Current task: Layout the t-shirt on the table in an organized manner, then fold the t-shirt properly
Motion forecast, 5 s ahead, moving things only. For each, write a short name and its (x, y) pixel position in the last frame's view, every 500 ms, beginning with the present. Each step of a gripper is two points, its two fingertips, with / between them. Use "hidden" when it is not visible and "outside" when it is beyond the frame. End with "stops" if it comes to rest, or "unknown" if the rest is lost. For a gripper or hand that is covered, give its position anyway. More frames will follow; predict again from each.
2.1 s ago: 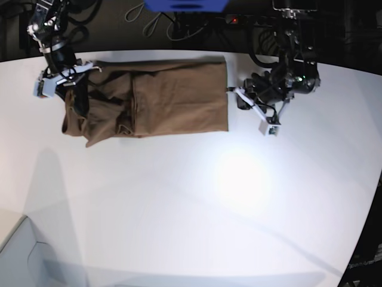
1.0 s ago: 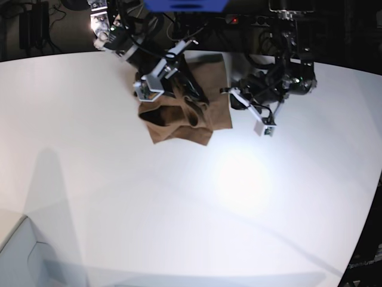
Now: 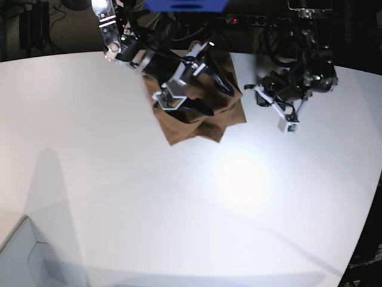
brown t-shirt: (198, 96) (198, 96) (198, 96) (198, 96) (201, 99) (207, 103) (213, 107) (216, 107) (221, 104) stops
robot's left gripper: (260, 99)/(260, 99) (288, 93)/(288, 93) (274, 100)/(253, 98) (241, 100)/(217, 98) (219, 101)/(214, 100) (232, 121)/(231, 120) (254, 131)/(254, 131) (255, 128)/(254, 128) (273, 128)/(272, 128) (276, 118)/(275, 119) (281, 130)/(275, 132)
robot's right gripper: (230, 91)/(213, 108) (195, 105)/(176, 120) (181, 104)/(162, 118) (174, 107)/(155, 120) (174, 106)/(155, 119) (174, 107)/(155, 120) (175, 103)/(156, 116) (197, 114)/(183, 123) (193, 105)/(183, 110) (188, 103)/(179, 107) (187, 102)/(177, 107)

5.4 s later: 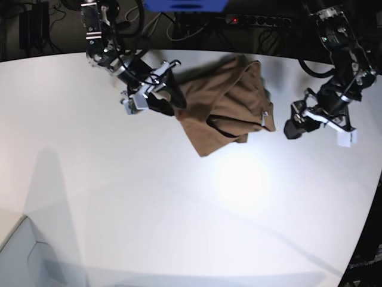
brown t-shirt: (222, 104) (222, 104) (213, 113) (203, 121) (190, 131) (161, 146) (147, 136) (144, 127) (144, 123) stops
robot's left gripper: (304, 128)/(287, 134) (272, 91)/(259, 100) (254, 93)/(240, 102) (238, 105)/(227, 111) (224, 131)/(220, 131) (188, 162)/(185, 160) (161, 156)/(161, 153) (147, 146)/(148, 142) (143, 161)/(148, 138) (141, 189)/(144, 163) (256, 207)/(236, 191)
robot's right gripper: (184, 104)/(174, 110) (169, 112)/(158, 118) (169, 108)/(158, 115) (156, 112)/(145, 118) (128, 118)/(117, 122) (77, 118)/(66, 119) (65, 104)/(54, 104) (63, 99)/(52, 99) (63, 99)/(52, 99) (64, 99)/(53, 99) (64, 94)/(53, 94)

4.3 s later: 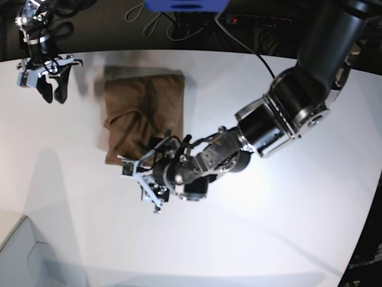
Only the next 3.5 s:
robot's left gripper: (144, 174)/(148, 149) (196, 225)/(183, 202) (298, 162)/(291, 159) (304, 64)/(304, 64) (291, 25)/(291, 25) (252, 20)/(252, 20) (265, 26)/(265, 26) (254, 25)/(254, 25)
robot's right gripper: (64, 99)/(53, 99) (63, 100)/(52, 99) (52, 81)/(42, 78) (42, 42)/(42, 42) (65, 17)/(65, 17) (102, 3)/(102, 3) outside (97, 0)/outside

